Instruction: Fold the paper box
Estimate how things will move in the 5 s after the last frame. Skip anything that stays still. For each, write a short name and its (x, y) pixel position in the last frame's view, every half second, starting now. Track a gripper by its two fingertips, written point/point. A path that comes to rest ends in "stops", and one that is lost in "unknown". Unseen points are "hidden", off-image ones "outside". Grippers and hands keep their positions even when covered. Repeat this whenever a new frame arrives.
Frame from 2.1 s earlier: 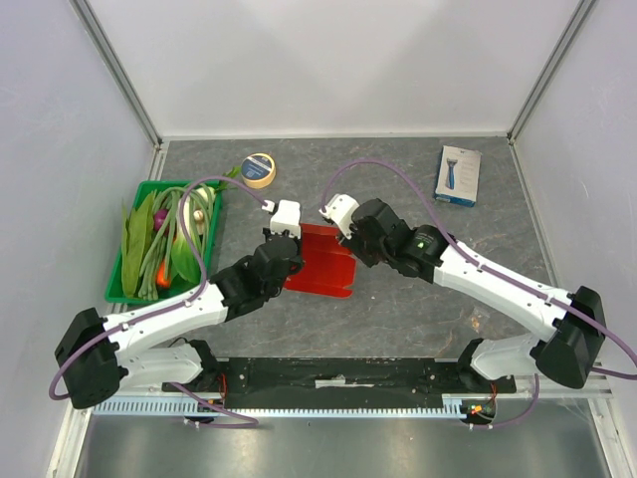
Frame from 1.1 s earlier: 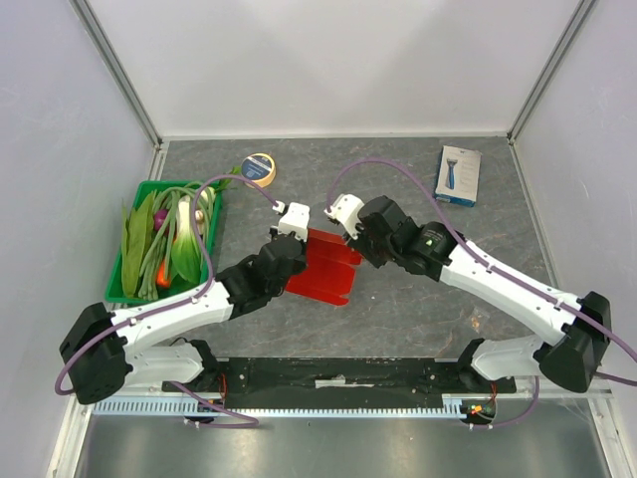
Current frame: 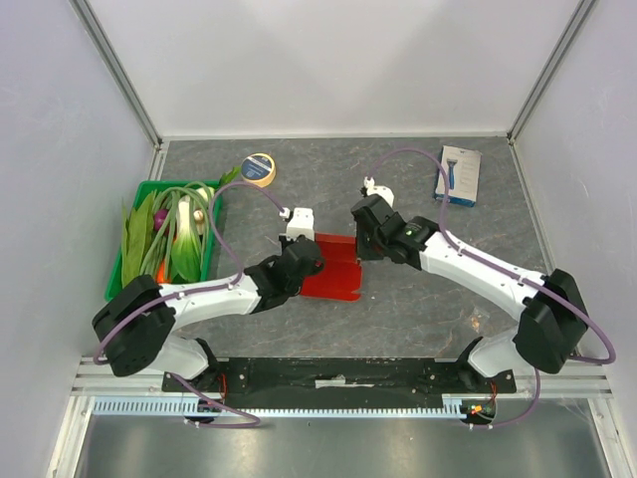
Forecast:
red paper box: (329, 266) (328, 276) (325, 279) (324, 282) (322, 284) (323, 285) (325, 284) stops
robot's left gripper: (307, 243)/(307, 243) (305, 255)/(305, 255) (301, 257)/(301, 257) (301, 260)/(301, 260) (302, 261)/(302, 261) stops
robot's right gripper: (359, 250)/(359, 250) (354, 260)/(354, 260) (337, 273)/(347, 266) (339, 283)/(348, 269) (337, 291)/(348, 272) (344, 280)/(344, 280) (350, 265)/(352, 264) (385, 253)/(389, 251) (358, 275)/(362, 270) (352, 275)/(357, 268) (352, 265)/(359, 258)

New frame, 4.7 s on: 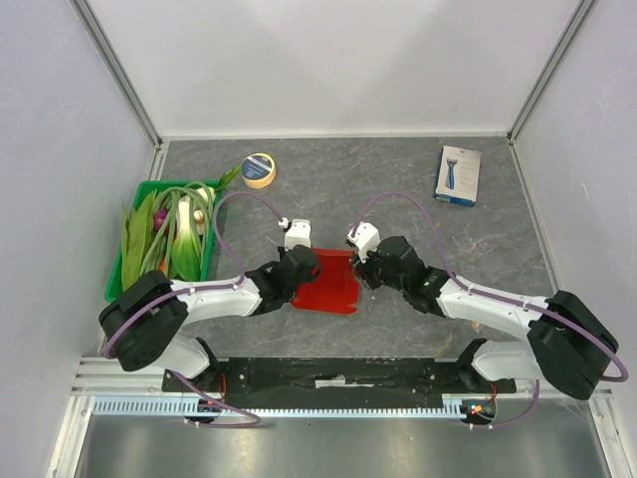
red paper box: (326, 280) (326, 279) (327, 275) (329, 270) (330, 264) (328, 268) (323, 273) (320, 273) (318, 277) (315, 279) (310, 276)
robot's left gripper: (306, 260)/(306, 260) (304, 261)/(304, 261) (302, 259)/(302, 259) (299, 258)/(299, 258) (298, 256)/(298, 256) (298, 257)/(298, 257) (298, 257)/(298, 257) (298, 254)/(298, 254) (300, 256)/(300, 256) (297, 258)/(297, 258) (288, 256)/(288, 256)
robot's right gripper: (353, 269)/(359, 263) (349, 266)/(358, 258) (347, 257)/(357, 251) (346, 251)/(358, 245) (343, 245)/(356, 236) (353, 247)/(366, 237) (365, 250)/(383, 236) (352, 269)/(364, 251) (345, 272)/(354, 253) (332, 269)/(340, 255) (322, 267)/(336, 249)

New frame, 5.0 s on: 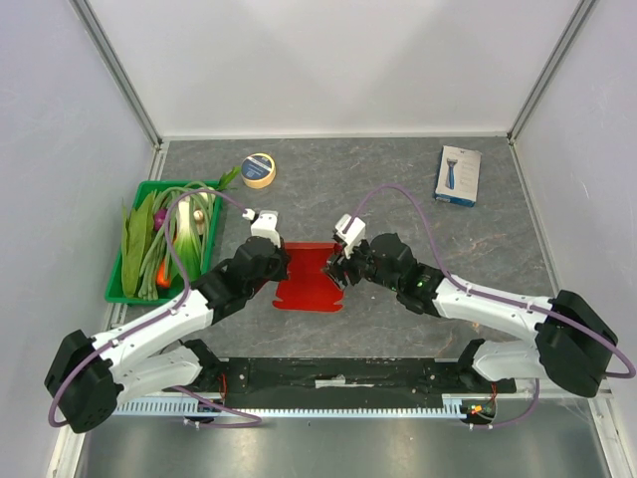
robot's right gripper: (322, 268)/(335, 250) (355, 259)/(370, 241) (356, 264)/(362, 255) (360, 259)/(367, 247) (342, 275)/(347, 262) (334, 278)/(341, 261) (331, 278)/(339, 259) (366, 254)/(376, 244) (344, 276)/(351, 263) (336, 275)/(343, 262) (331, 261)/(339, 253)

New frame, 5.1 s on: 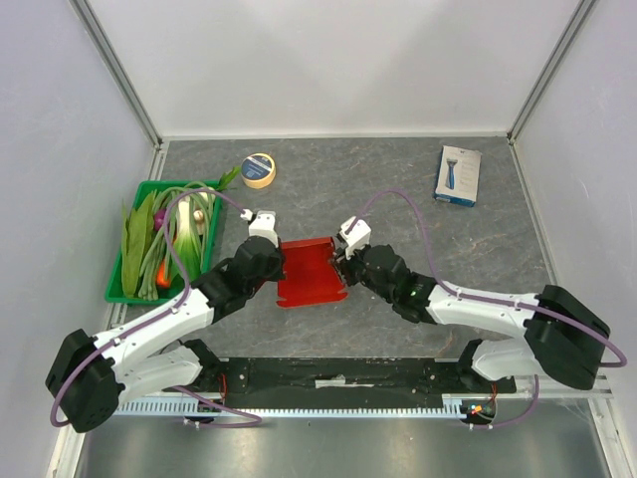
red paper box: (310, 272) (311, 264) (312, 265) (312, 267) (312, 270) (316, 272) (317, 269) (318, 257) (321, 264) (325, 268) (326, 268)
robot's left gripper: (283, 257)/(283, 257) (281, 255)/(281, 255) (281, 256)/(281, 256) (280, 256)/(280, 256) (282, 258)/(282, 258) (288, 256)/(288, 256) (289, 255)/(289, 255) (290, 246)/(290, 246) (298, 249)/(298, 249) (302, 246)/(302, 246) (304, 243)/(304, 243)
robot's right gripper: (331, 258)/(338, 252) (327, 249)/(335, 243) (324, 241)/(334, 232) (324, 241)/(335, 231) (335, 247)/(349, 235) (331, 255)/(346, 239) (335, 251)/(337, 249) (342, 250)/(342, 250) (318, 219)/(337, 202) (310, 239)/(319, 234) (312, 240)/(321, 239)

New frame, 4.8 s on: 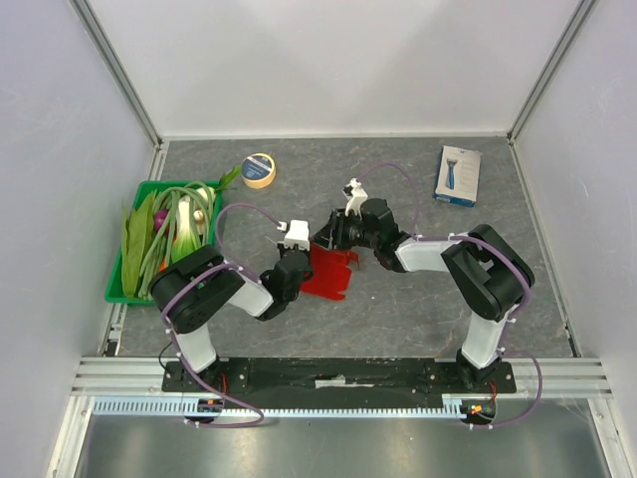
robot's left gripper: (303, 243)/(303, 243) (286, 262)/(304, 264) (290, 249)/(314, 250) (300, 228)/(320, 228) (309, 244)/(320, 245) stops
robot's right gripper: (312, 240)/(320, 239) (320, 233)/(332, 231) (333, 233)/(348, 229) (371, 240)/(392, 236) (367, 257)/(380, 254) (376, 245)/(394, 241) (370, 256)/(381, 251) (360, 259)/(367, 253) (352, 267)/(362, 258) (346, 266)/(357, 254) (376, 239)/(395, 232)

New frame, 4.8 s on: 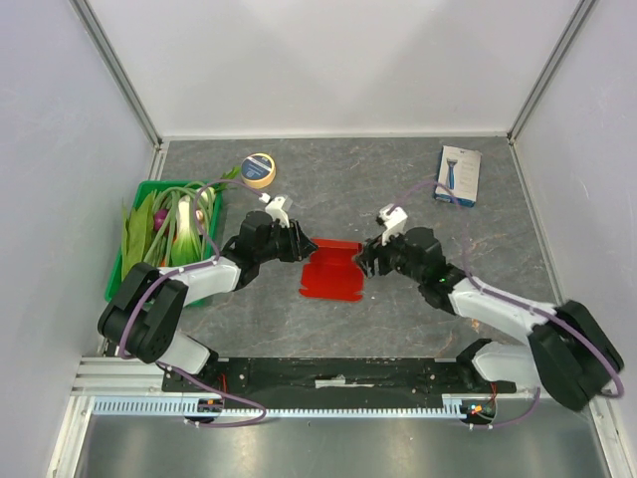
red paper box: (332, 269) (333, 269) (335, 267) (336, 266) (337, 267) (338, 268) (339, 270) (338, 271) (309, 275) stops
robot's left gripper: (310, 246)/(316, 247) (310, 246)/(316, 247) (310, 247)/(316, 247) (309, 251)/(318, 252) (301, 234)/(318, 236) (331, 228)/(343, 231) (343, 239)/(349, 242) (346, 240)/(347, 241) (345, 245)/(349, 247) (312, 243)/(313, 243) (320, 298)/(320, 298)
robot's right gripper: (354, 257)/(371, 246) (382, 250)/(393, 245) (359, 255)/(368, 248) (354, 252)/(364, 242) (363, 245)/(382, 234) (385, 248)/(392, 246) (367, 256)/(374, 253) (360, 253)/(366, 248) (345, 257)/(353, 251) (360, 269)/(369, 264) (349, 286)/(353, 284)

